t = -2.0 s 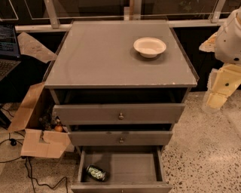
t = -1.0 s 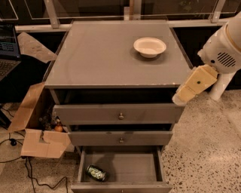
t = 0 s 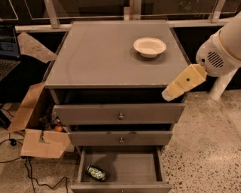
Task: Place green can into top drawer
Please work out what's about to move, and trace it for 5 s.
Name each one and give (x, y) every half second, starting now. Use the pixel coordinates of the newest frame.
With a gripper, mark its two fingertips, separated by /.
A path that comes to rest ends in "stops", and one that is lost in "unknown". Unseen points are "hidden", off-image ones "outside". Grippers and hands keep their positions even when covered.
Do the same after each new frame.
robot gripper: (165, 97)/(199, 57) (145, 120)/(178, 85) (125, 139)/(158, 106) (114, 146)/(147, 117) (109, 147)/(140, 122) (108, 149)/(140, 125) (107, 154)/(139, 134) (102, 161)/(132, 144) (100, 164)/(129, 149) (99, 166)/(127, 151) (98, 169)/(125, 156)

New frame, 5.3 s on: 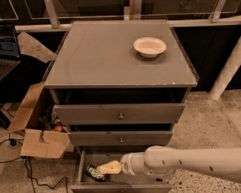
robot gripper: (98, 170)/(124, 158) (98, 173)/(123, 160) (97, 177)/(122, 162) (97, 180)/(120, 163) (94, 180)/(117, 160) (93, 181)/(117, 160) (90, 178)/(113, 157) (87, 174)/(107, 152) (82, 175)/(102, 151) (80, 175)/(99, 151) (82, 175)/(101, 152)

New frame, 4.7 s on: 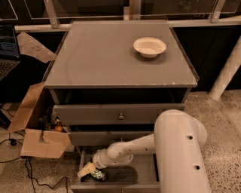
robot gripper: (79, 175)/(98, 151) (84, 174)/(103, 152) (90, 174)/(107, 153) (94, 173)/(111, 153) (95, 174)/(111, 153) (93, 172)/(111, 152) (91, 171)/(111, 151) (89, 174)/(110, 153) (88, 176)/(109, 156) (87, 178)/(108, 157) (87, 179)/(108, 158)

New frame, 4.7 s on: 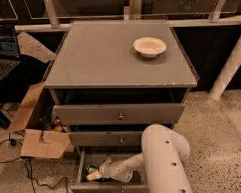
green can: (96, 173) (96, 173) (96, 173) (96, 173) (97, 172) (97, 172) (97, 172) (97, 170) (100, 165) (102, 160) (105, 162)
robot gripper: (87, 178)/(108, 158) (87, 179)/(108, 158) (87, 180)/(108, 160) (88, 179)/(106, 162) (91, 175)/(101, 166) (91, 175)/(101, 166) (91, 175)/(101, 166) (92, 174)/(101, 165) (95, 170)/(103, 160) (98, 166)/(105, 155) (101, 168)/(107, 156)

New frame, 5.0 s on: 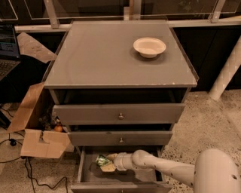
green can: (105, 162) (107, 169) (107, 171) (106, 171) (104, 171) (106, 166) (107, 161) (109, 158) (108, 150) (106, 137) (103, 120)
robot gripper: (101, 168)/(107, 156) (104, 175)/(109, 162) (104, 177)/(109, 164) (103, 178)/(107, 163) (102, 179)/(105, 162) (102, 175)/(105, 157) (103, 172)/(106, 151) (105, 169)/(108, 146) (103, 162)/(107, 138) (101, 150)/(105, 124) (98, 134)/(103, 107)

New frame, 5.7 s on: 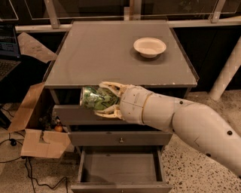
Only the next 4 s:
green can: (100, 99) (100, 96) (103, 84) (105, 69) (104, 55) (105, 56) (107, 59) stops
robot gripper: (95, 113)/(100, 84) (95, 110)/(101, 82) (98, 98)/(104, 71) (100, 82)/(106, 56) (100, 67)/(105, 43) (100, 67)/(106, 45) (102, 70)/(108, 49) stops

